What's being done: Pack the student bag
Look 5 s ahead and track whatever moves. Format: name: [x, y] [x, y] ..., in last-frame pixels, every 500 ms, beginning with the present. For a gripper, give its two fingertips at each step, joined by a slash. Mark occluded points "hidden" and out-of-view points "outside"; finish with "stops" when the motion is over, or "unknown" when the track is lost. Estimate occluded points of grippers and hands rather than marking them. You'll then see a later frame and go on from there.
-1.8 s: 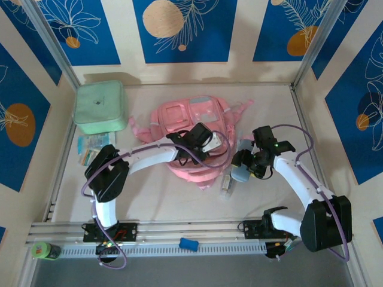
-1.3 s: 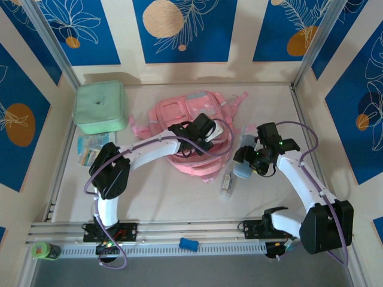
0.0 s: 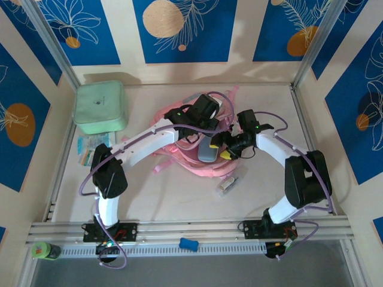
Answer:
light blue pencil case: [209, 143] [209, 135] [209, 127] hidden hidden hidden hidden hidden hidden hidden hidden
robot's left gripper: [209, 121]/[209, 121] [209, 121]/[209, 121] [209, 121]/[209, 121] [208, 122]/[208, 122] [209, 128]/[212, 129] [167, 130]/[179, 128] [164, 136]/[171, 132] [166, 140]/[171, 136] [172, 138]/[174, 136] [175, 132]/[175, 132] [176, 139]/[176, 139]
robot's right gripper: [211, 147]/[221, 155] [209, 138]/[214, 142] [206, 130]/[210, 135] [221, 131]/[226, 138] [237, 136]/[241, 141] [217, 147]/[227, 152] [211, 157]/[223, 161] [213, 159]/[225, 163] [211, 158]/[223, 163] [206, 156]/[219, 159] [197, 158]/[208, 160]

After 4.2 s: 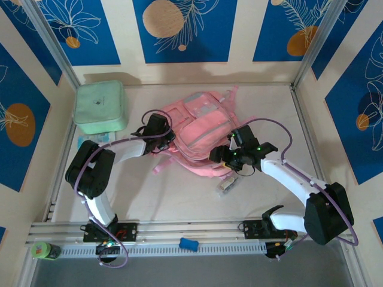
pink backpack: [199, 133] [199, 133] [195, 131] [190, 128] [190, 128] [190, 128] [189, 128] [189, 127] [191, 127] [198, 131] [205, 134]
robot's left gripper: [173, 136]/[173, 136] [179, 133]/[179, 133] [177, 144]/[178, 144] [179, 144]/[179, 144] [179, 143]/[179, 143] [178, 143]/[178, 143] [176, 142]/[176, 142] [175, 142]/[175, 142] [169, 135]/[169, 135] [166, 129]/[171, 123] [184, 146]/[187, 142]
robot's right gripper: [212, 159]/[224, 164] [196, 161]/[209, 163] [203, 150]/[214, 152] [195, 156]/[204, 155] [190, 154]/[196, 153] [194, 154]/[195, 154] [203, 156]/[204, 156] [203, 155]/[203, 155] [217, 151]/[217, 151] [193, 157]/[194, 157] [194, 157]/[195, 157]

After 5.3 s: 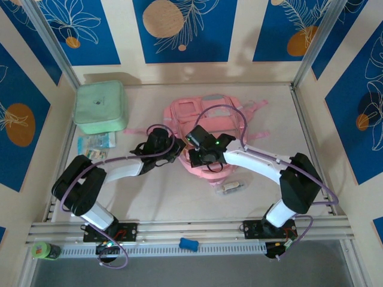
pink backpack: [206, 135] [204, 135] [202, 135] [199, 135] [195, 135] [190, 136] [186, 137] [186, 138] [186, 138] [186, 138] [184, 136]
robot's left gripper: [184, 144]/[184, 144] [165, 129]/[165, 128] [170, 142]/[175, 135] [187, 154]/[190, 148] [188, 148]/[188, 148] [170, 144]/[170, 144] [165, 147]/[165, 147] [163, 154]/[168, 151] [178, 157]/[192, 155] [172, 156]/[192, 152] [162, 141]/[182, 138]
robot's right gripper: [198, 158]/[198, 158] [209, 156]/[209, 156] [203, 159]/[203, 159] [202, 159]/[203, 159] [203, 159]/[203, 159] [220, 150]/[220, 150] [222, 149]/[223, 149] [210, 148]/[219, 151] [200, 136]/[207, 139] [202, 139]/[202, 139] [195, 137]/[195, 137]

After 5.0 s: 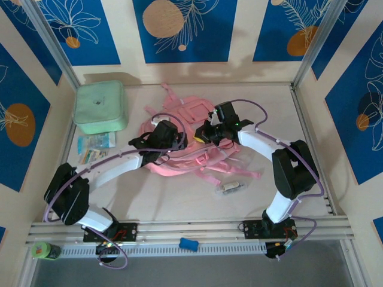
robot's left gripper: [162, 141]/[182, 138] [168, 150]/[191, 150] [165, 149]/[187, 145] [159, 154]/[176, 151] [172, 151]/[182, 151] [175, 150]/[176, 150] [174, 148]/[174, 148] [180, 147]/[180, 147] [189, 150]/[189, 150] [189, 150]/[189, 150] [180, 150]/[180, 151]
robot's right gripper: [195, 137]/[195, 137] [194, 136]/[194, 136] [194, 136]/[194, 136] [193, 136]/[193, 136] [193, 136]/[193, 136] [193, 135]/[194, 135] [196, 132]/[197, 132] [199, 120]/[199, 121] [201, 127]/[207, 134] [192, 136]/[196, 139] [197, 137]/[198, 138]

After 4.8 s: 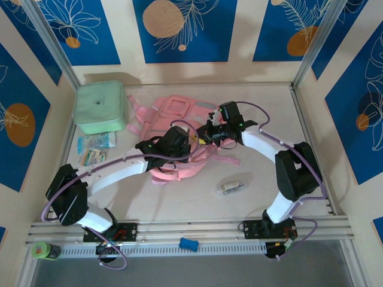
robot's left gripper: [185, 150]/[185, 150] [170, 150]/[170, 151] [187, 158]/[187, 158] [188, 158]/[188, 158] [185, 157]/[185, 157] [165, 151]/[165, 151] [158, 144]/[162, 144] [166, 164]/[179, 166] [175, 176]/[193, 180] [174, 174]/[193, 178] [173, 173]/[192, 177]
robot's right gripper: [195, 137]/[195, 138] [205, 132]/[205, 132] [210, 127]/[216, 134] [194, 145]/[199, 150] [195, 146]/[195, 146] [204, 140]/[205, 141] [197, 137]/[201, 140] [212, 163]/[228, 168] [219, 188]/[239, 196] [221, 174]/[240, 182] [216, 179]/[237, 182]

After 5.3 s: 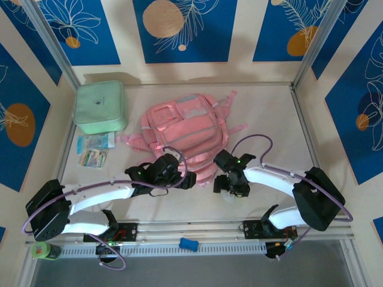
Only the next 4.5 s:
pink backpack: [187, 135] [187, 135] [187, 135] [187, 135] [187, 135] [187, 135] [187, 135] [189, 137] [195, 142] [195, 142]
small clear plastic case: [229, 186] [230, 186] [230, 185] [235, 176] [234, 173] [233, 172] [231, 168] [227, 160] [218, 145] [212, 145]
robot's left gripper: [173, 173]/[193, 177] [172, 173]/[192, 177] [170, 171]/[190, 176] [161, 142]/[182, 154] [175, 136]/[188, 152] [180, 130]/[188, 140] [185, 136]/[188, 139] [192, 136]/[192, 137] [200, 138]/[201, 138] [200, 137]/[201, 138]
robot's right gripper: [220, 191]/[239, 193] [224, 191]/[237, 192] [226, 190]/[235, 190] [230, 181]/[239, 183] [229, 179]/[237, 181] [228, 178]/[237, 180] [227, 178]/[236, 180] [221, 163]/[229, 164] [210, 149]/[221, 151] [210, 147]/[217, 149]

